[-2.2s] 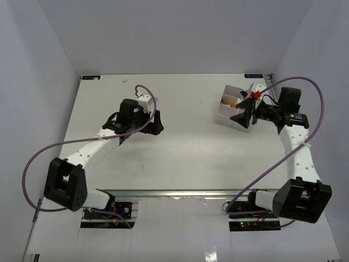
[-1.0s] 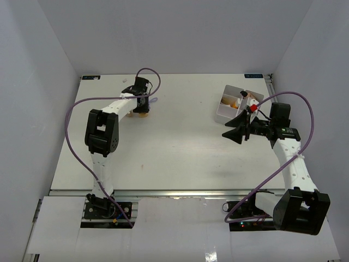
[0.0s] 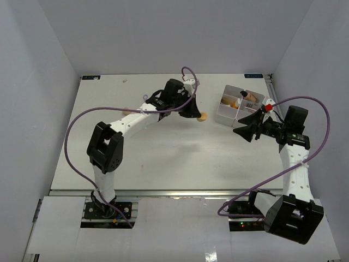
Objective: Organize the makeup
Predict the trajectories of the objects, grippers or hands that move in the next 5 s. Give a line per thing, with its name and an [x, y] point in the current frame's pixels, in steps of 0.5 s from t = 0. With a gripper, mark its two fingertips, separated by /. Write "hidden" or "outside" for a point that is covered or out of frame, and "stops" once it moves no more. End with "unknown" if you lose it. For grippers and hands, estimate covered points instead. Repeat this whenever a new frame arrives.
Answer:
orange makeup sponge: [202, 117] [225, 110] [226, 105] [225, 109] [224, 112] [221, 114] stops
beige makeup sponge: [127, 112] [127, 112] [127, 112] [127, 112] [127, 112] [127, 112] [127, 112] [127, 112] [127, 112] [128, 113] [143, 117]
robot's left gripper: [200, 115]/[200, 115] [223, 109]/[223, 109] [225, 105]/[225, 105] [224, 109]/[224, 109] [222, 108]/[227, 109] [220, 108]/[227, 110] [169, 103]/[177, 103] [130, 111]/[134, 108] [126, 115]/[130, 113] [128, 114]/[128, 114] [143, 116]/[143, 116]
robot's right gripper: [233, 129]/[238, 120] [235, 128]/[240, 120] [235, 128]/[241, 119] [236, 128]/[241, 119] [236, 127]/[241, 119] [236, 129]/[241, 120] [236, 130]/[240, 121] [235, 131]/[239, 122] [235, 130]/[239, 122] [235, 130]/[239, 122] [228, 133]/[231, 124]

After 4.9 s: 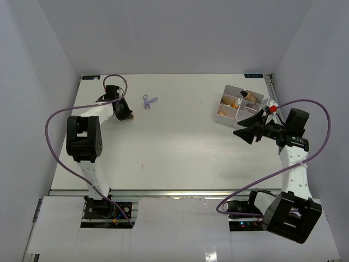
beige makeup sponge: [130, 116] [178, 121] [202, 126] [208, 127] [215, 120] [221, 114] hidden hidden hidden hidden hidden
robot's left gripper: [133, 117]/[133, 117] [181, 122]/[181, 122] [202, 132]/[202, 132] [208, 132]/[208, 132] [202, 127]/[210, 133] [166, 111]/[179, 117] [155, 121]/[170, 128] [155, 119]/[169, 126] [154, 119]/[169, 126] [152, 119]/[167, 126] [139, 111]/[149, 109]
robot's right gripper: [233, 131]/[237, 122] [217, 132]/[218, 125] [209, 128]/[210, 124] [208, 125]/[209, 124] [209, 124]/[209, 124] [226, 110]/[227, 109] [229, 107]/[230, 106] [226, 110]/[230, 106] [225, 112]/[230, 104] [216, 113]/[221, 105] [211, 136]/[214, 124]

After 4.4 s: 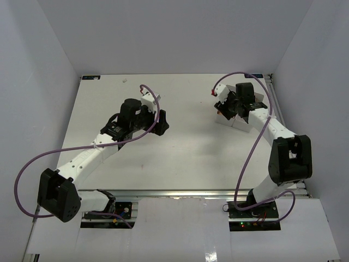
purple eyelash curler: hidden hidden hidden [149, 102] [150, 102] [150, 102] [149, 103] [151, 106] [161, 113] [180, 122] [193, 126]
robot's left gripper: [154, 119]/[168, 125] [140, 115]/[153, 114] [137, 94]/[141, 92] [141, 98]/[144, 96] [143, 97]/[146, 95] [143, 97]/[146, 96] [144, 97]/[146, 97] [147, 99]/[147, 99] [160, 107]/[160, 107] [188, 122]/[188, 122] [194, 117]/[194, 117]
robot's right gripper: [221, 113]/[227, 105] [209, 131]/[213, 119] [212, 137]/[214, 125] [212, 136]/[215, 124] [214, 135]/[216, 123] [215, 135]/[217, 123] [216, 134]/[219, 123] [218, 133]/[221, 122] [214, 133]/[217, 126] [202, 127]/[205, 126] [201, 128]/[205, 129]

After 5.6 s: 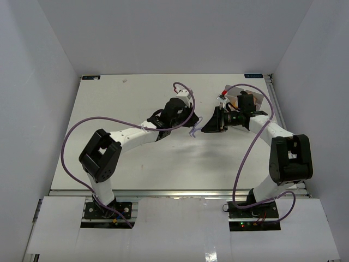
purple eyelash curler: [196, 127] [198, 126] [202, 125] [222, 116] [245, 113] [246, 111] [243, 111] [244, 113] [245, 116] stops
robot's left gripper: [198, 119]/[198, 119] [199, 117]/[199, 117] [193, 116]/[204, 118] [181, 110]/[198, 116] [151, 124]/[168, 131] [149, 122]/[167, 129] [149, 122]/[167, 129] [149, 122]/[167, 129] [149, 122]/[167, 129] [155, 124]/[171, 133] [167, 133]/[179, 146]
robot's right gripper: [201, 130]/[204, 131] [202, 130]/[202, 130] [204, 130]/[205, 130] [220, 121]/[220, 121] [247, 121]/[247, 121] [248, 118]/[248, 118] [246, 115]/[246, 115] [247, 116]/[248, 116] [243, 120]/[252, 114] [232, 123]/[245, 113] [230, 140]/[244, 132]

